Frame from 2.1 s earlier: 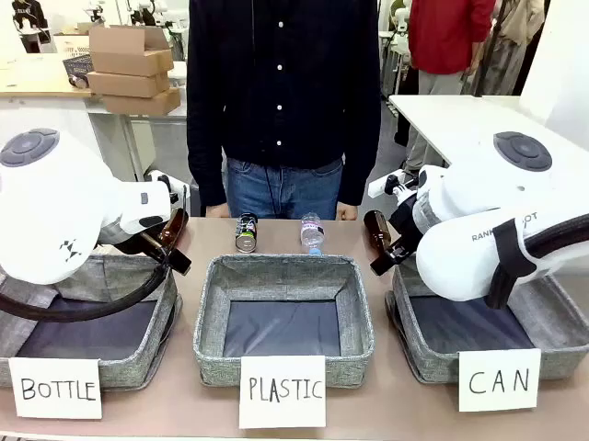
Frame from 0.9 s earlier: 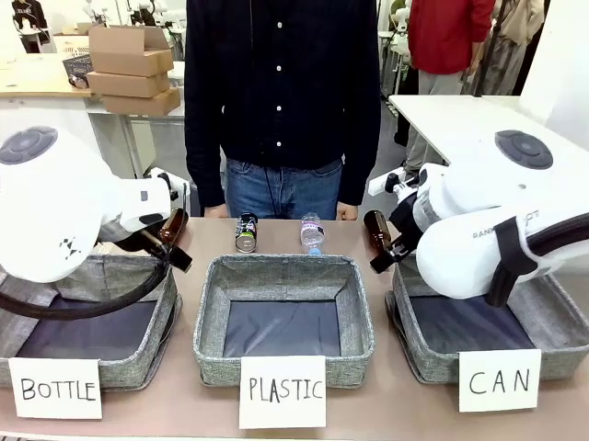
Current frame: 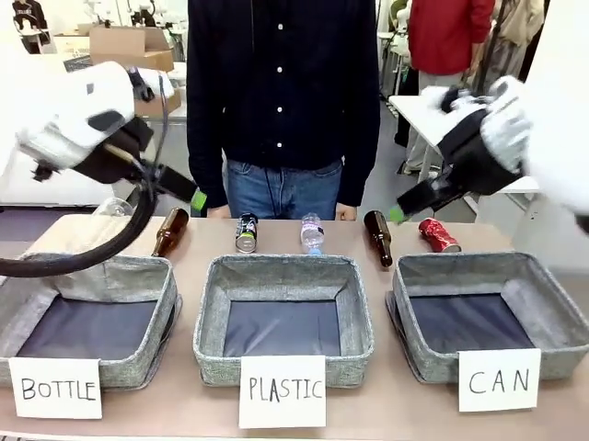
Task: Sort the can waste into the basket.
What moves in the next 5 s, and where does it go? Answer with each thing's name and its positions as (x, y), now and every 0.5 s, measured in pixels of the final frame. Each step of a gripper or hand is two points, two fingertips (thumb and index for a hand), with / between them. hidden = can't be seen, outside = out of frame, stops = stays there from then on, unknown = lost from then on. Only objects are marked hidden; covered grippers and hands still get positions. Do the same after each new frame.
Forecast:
large clear plastic bottle: (110, 214) (110, 214) (110, 214) (136, 200) (168, 183) (230, 119) hidden (291, 107) (282, 324) stops
hand on the left: (229, 220)/(223, 229) (229, 220)/(223, 229) (229, 215)/(219, 223) (220, 195)/(203, 211) (209, 171)/(184, 198) (245, 127)/(212, 158) outside (300, 100)/(255, 74) (274, 272)/(263, 304) (245, 184)/(237, 195) (216, 219)/(208, 227)
hand on the right: (336, 220)/(343, 227) (336, 220)/(343, 227) (335, 219)/(343, 226) (335, 218)/(342, 225) (334, 218)/(342, 225) (335, 217)/(342, 223) (339, 218)/(345, 219) (341, 216)/(346, 219) (342, 215)/(346, 220) (330, 218)/(337, 222) (317, 219)/(325, 222)
robot's left gripper: (198, 204)/(162, 189) (114, 112)/(116, 140) (122, 124)/(124, 162) (97, 109)/(108, 150) (100, 111)/(109, 152) stops
robot's right gripper: (430, 207)/(393, 217) (501, 187)/(499, 150) (532, 168)/(552, 112) (529, 176)/(545, 123) (501, 194)/(490, 154) (504, 197)/(462, 188) (504, 197)/(463, 192) (472, 217)/(437, 217) (454, 231)/(421, 228) (445, 237)/(414, 233) (438, 240)/(418, 237)

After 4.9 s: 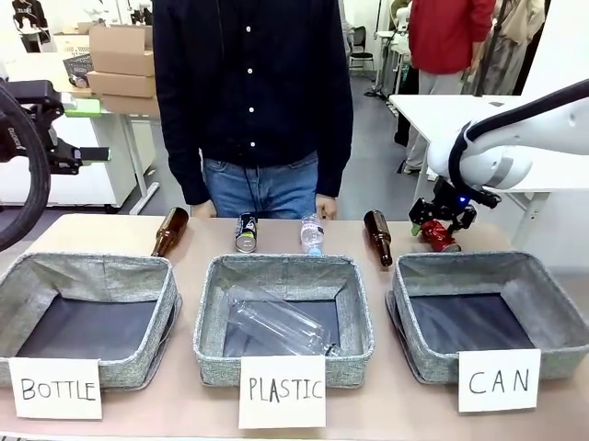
small water bottle with blue cap: (312, 234) (311, 235) (311, 235) (310, 235) (306, 84) hidden hidden (326, 299) (322, 318) stops
red soda can: (440, 237) (443, 227) (445, 216) (448, 206) (520, 222) (532, 235) (506, 277) (473, 325) (468, 334) stops
hand on the left: (214, 219)/(207, 227) (220, 219)/(213, 227) (226, 219)/(219, 228) (232, 219)/(225, 228) (233, 218)/(226, 227) (232, 218)/(225, 228) (229, 219)/(222, 228) (225, 219)/(219, 228) (222, 219)/(216, 229) (219, 220)/(212, 230) (210, 220)/(203, 229)
hand on the right: (318, 218)/(325, 220) (311, 223)/(324, 228) (304, 229)/(323, 235) (297, 234)/(322, 242) (282, 94)/(326, 71) outside outside (312, 280)/(350, 300) (308, 243)/(337, 275) (318, 219)/(327, 221) (323, 219)/(329, 222)
robot's right gripper: (441, 240)/(416, 236) (430, 241)/(423, 240) (434, 240)/(420, 238) (446, 214)/(431, 213) (511, 224)/(501, 226) (515, 244)/(510, 249) (513, 235)/(505, 241) (512, 229)/(502, 236) (496, 201)/(500, 186) (500, 176)/(514, 142) (500, 181)/(512, 151)

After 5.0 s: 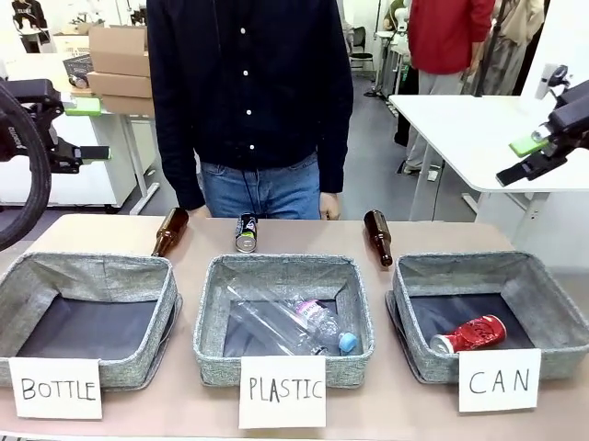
black and lime drink can: (246, 232) (246, 232) (246, 232) (246, 232) (246, 232) (246, 232) (245, 233) (240, 222) (229, 195) (223, 196) (222, 215)
brown glass bottle: (378, 236) (378, 236) (378, 236) (379, 236) (362, 180) (318, 36) (302, 3) (296, 0) stops
hand on the left: (210, 220)/(203, 229) (214, 220)/(207, 229) (223, 219)/(216, 228) (235, 218)/(228, 227) (235, 218)/(228, 227) outside outside outside (235, 219)/(227, 228) outside outside
hand on the right: (323, 219)/(329, 222) (323, 219)/(329, 222) (340, 210)/(348, 216) (365, 213)/(382, 220) (348, 180)/(373, 181) (306, 34)/(321, 32) (293, 3)/(303, 1) (289, 2)/(297, 0) stops
robot's left gripper: (100, 110)/(109, 151) (100, 110)/(109, 151) (175, 125)/(156, 155) (247, 188)/(215, 200) (257, 214)/(224, 222) (267, 231)/(234, 235) (250, 240)/(243, 241) (256, 244)/(243, 244) (250, 221)/(237, 223) (219, 169)/(208, 177) (234, 252)/(232, 259)

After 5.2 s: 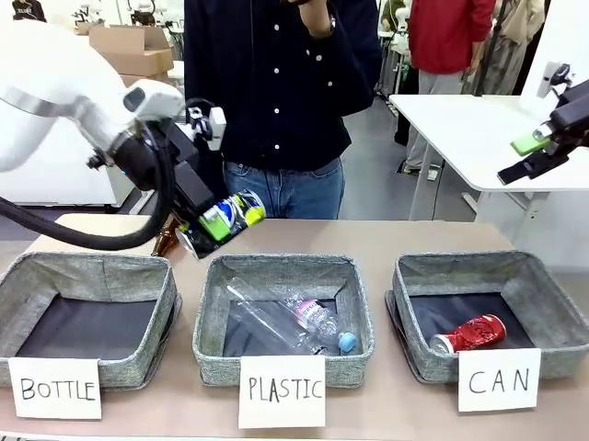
black and lime drink can: (221, 223) (242, 221) (263, 219) (283, 217) (347, 226) (432, 246) (472, 247) (483, 257) (479, 266) (475, 275) (471, 283)
robot's left gripper: (229, 243)/(227, 250) (276, 237)/(270, 239) (276, 237)/(270, 239) (292, 235)/(285, 234) (362, 250)/(355, 246) (451, 268)/(442, 256) (477, 267)/(468, 256) (490, 275)/(474, 259) (485, 282)/(463, 261) (430, 313)/(404, 299) (418, 300)/(392, 289)
robot's right gripper: (501, 180)/(514, 150) (537, 169)/(551, 136) outside outside outside outside outside outside outside outside (457, 191)/(451, 155)

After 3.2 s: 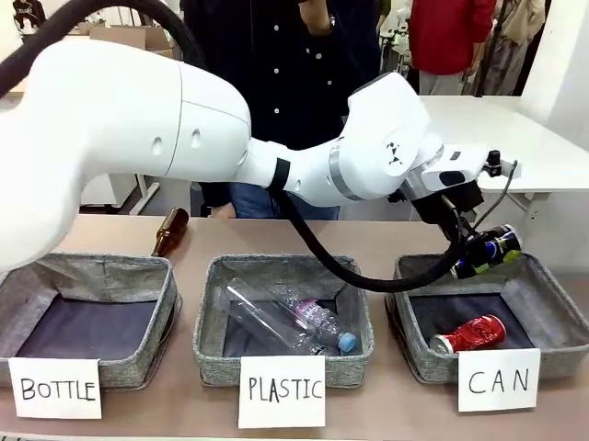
red soda can: (468, 334) (470, 336) (472, 337) (473, 338) (475, 339) (476, 340) stops
black and lime drink can: (485, 252) (481, 260) (477, 269) (474, 278) (470, 287) (466, 296) (462, 304) (460, 310) stops
brown glass bottle: hidden hidden hidden hidden hidden hidden hidden hidden hidden (287, 0) (244, 5)
hand on the left: (235, 219)/(227, 228) outside outside outside outside outside outside outside outside (268, 2)/(260, 0) (248, 9)/(245, 2)
hand on the right: outside outside outside outside outside outside outside outside outside (310, 4)/(322, 0) (336, 220)/(343, 226)
robot's left gripper: (490, 273)/(472, 255) (491, 276)/(471, 255) (469, 298)/(445, 279) (418, 300)/(392, 289) (418, 300)/(392, 289) (413, 285)/(386, 278) (343, 245)/(327, 254) (202, 167)/(223, 202) (202, 167)/(223, 202) (202, 167)/(223, 202) (172, 159)/(203, 195)
robot's right gripper: outside outside outside (522, 175)/(518, 141) (455, 186)/(453, 145) (451, 189)/(448, 150) stops

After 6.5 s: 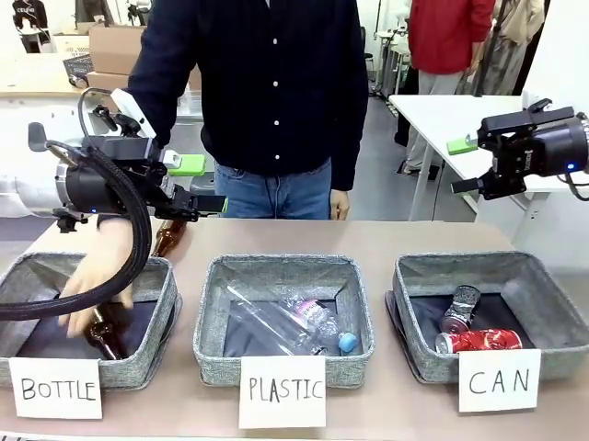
brown glass bottle: (99, 328) (98, 327) (95, 328) (94, 329) (94, 329) (94, 329) (94, 329) (94, 329) (86, 330) (81, 331) (80, 331)
brown glass bottle: (170, 232) (170, 232) (170, 232) (170, 232) (233, 139) (271, 83) hidden (123, 265) (124, 297) (122, 320) (121, 322)
hand on the left: (129, 307)/(78, 334) (227, 212)/(217, 220) (223, 214)/(213, 221) (216, 193)/(205, 201) (261, 129)/(241, 136) (287, 90)/(263, 97) outside (132, 250)/(105, 268) (139, 282)/(112, 307) (178, 251)/(159, 270) (212, 198)/(202, 208)
hand on the right: (332, 217)/(339, 220) (320, 219)/(327, 223) (317, 219)/(324, 224) (315, 220)/(322, 226) (328, 219)/(335, 224) (335, 219)/(343, 223) (333, 219)/(341, 225) (332, 218)/(339, 222) (329, 218)/(336, 220) (322, 218)/(329, 222) (317, 219)/(324, 223)

